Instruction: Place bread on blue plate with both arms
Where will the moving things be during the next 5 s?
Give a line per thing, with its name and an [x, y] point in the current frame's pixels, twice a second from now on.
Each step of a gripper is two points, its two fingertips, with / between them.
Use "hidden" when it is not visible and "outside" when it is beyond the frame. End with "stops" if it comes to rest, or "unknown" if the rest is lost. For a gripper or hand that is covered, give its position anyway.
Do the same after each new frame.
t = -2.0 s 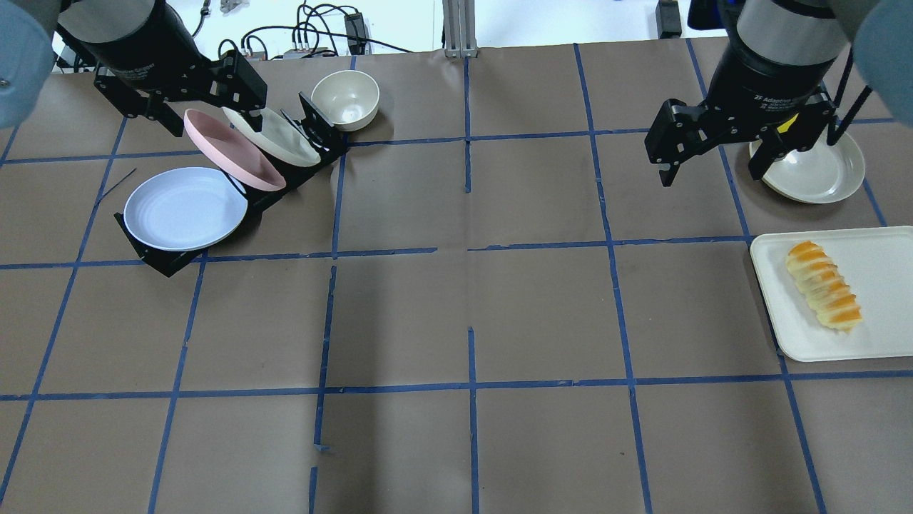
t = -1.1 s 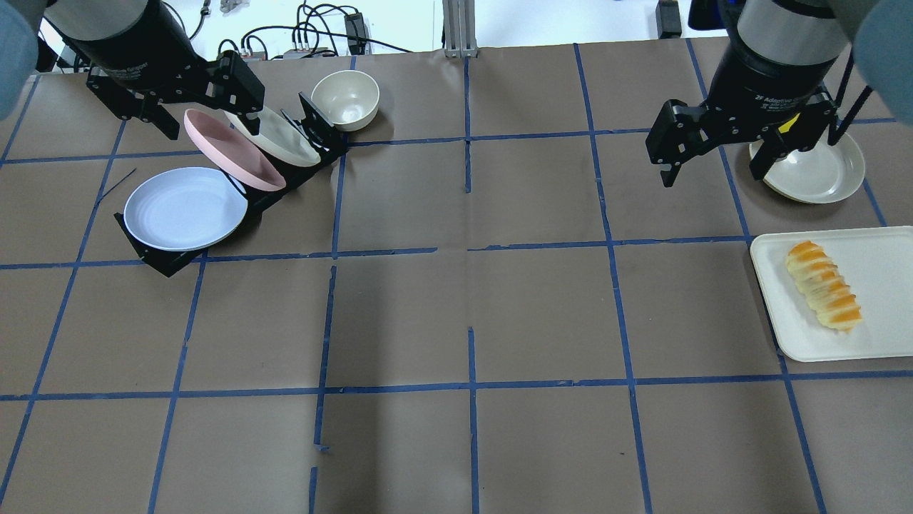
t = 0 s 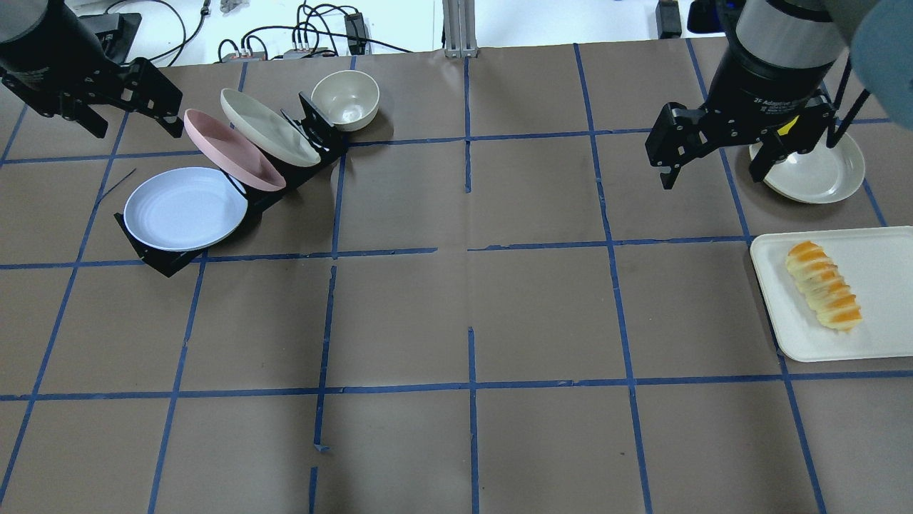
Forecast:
robot's left gripper: [98, 131]/[169, 131] [91, 129]/[162, 129] [97, 139]/[166, 138] [71, 156]/[131, 165] [86, 162]/[134, 175] [78, 183]/[117, 194] [90, 181]/[125, 190] [109, 179]/[141, 186] [121, 182]/[152, 188] [125, 185]/[156, 190] [135, 184]/[163, 189]
robot's right gripper: [668, 181]/[750, 175] [671, 179]/[753, 172] [671, 180]/[753, 173] [671, 181]/[752, 174] [670, 185]/[751, 179] [671, 184]/[749, 177] [749, 186]/[816, 179] [829, 246]/[885, 236] [829, 281]/[880, 275] [820, 282]/[868, 276] [811, 279]/[859, 274]

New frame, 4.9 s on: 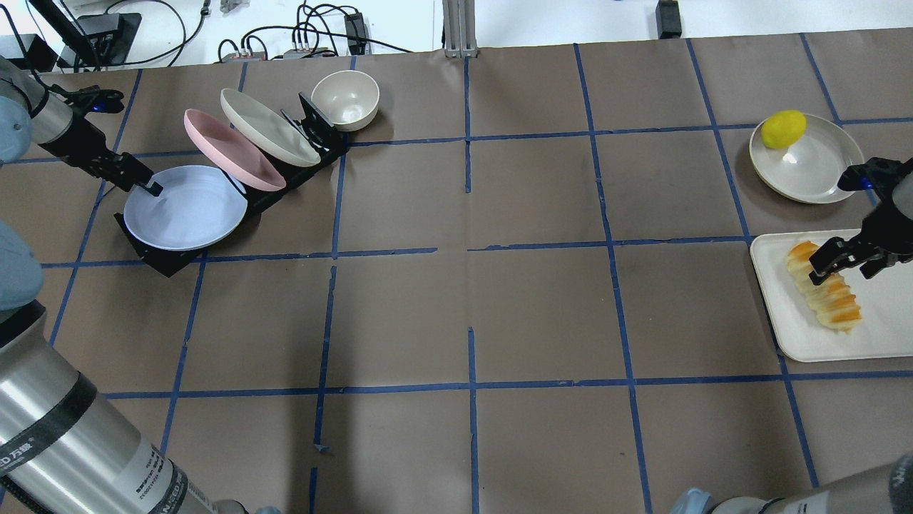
blue plate: [185, 208] [186, 205] [169, 196] [133, 189] [198, 177] [339, 158] [456, 170] [518, 207] [521, 227] stops
striped bread roll: [823, 284] [823, 284] [823, 284] [825, 281] [829, 251] [835, 203] [765, 181] [684, 190] [626, 191] [566, 205] [531, 218]
robot's left gripper: [130, 186]/[160, 191] [154, 181]/[163, 183] [133, 169]/[135, 169] [91, 159]/[93, 159] [95, 151]/[98, 151] [265, 140]/[268, 140] [390, 170]/[392, 169] [467, 197]/[471, 195] [406, 181]/[451, 174] [225, 148]/[286, 142] [144, 169]/[214, 162]
robot's right gripper: [815, 280]/[863, 274] [804, 280]/[848, 276] [799, 282]/[839, 278] [812, 280]/[824, 278] [833, 254]/[841, 252] [838, 200]/[845, 198] [756, 178]/[763, 177] [671, 180]/[678, 179] [625, 177]/[631, 176] [555, 187]/[561, 186] [511, 208]/[517, 207]

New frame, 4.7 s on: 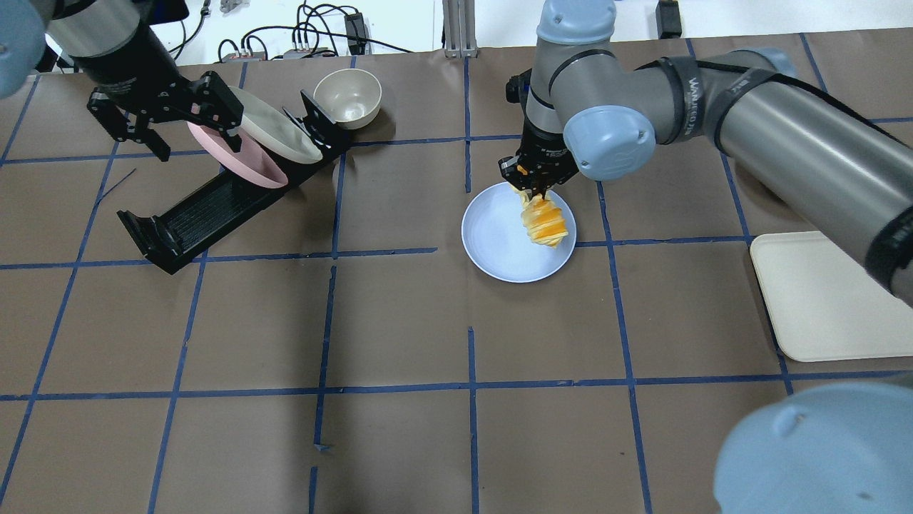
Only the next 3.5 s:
striped bread roll: [539, 213] [524, 221] [509, 230] [500, 235] stops
robot's left gripper: [174, 156]/[239, 148] [143, 176]/[215, 169] [154, 168]/[225, 157] [162, 162]/[233, 147] [168, 175]/[237, 160] stops
robot's right gripper: [533, 197]/[539, 196] [506, 213]/[511, 212] [507, 217]/[517, 216] [494, 215]/[539, 208] [514, 142]/[566, 135] [571, 97]/[631, 92] [625, 106]/[696, 100] [632, 130]/[706, 124]

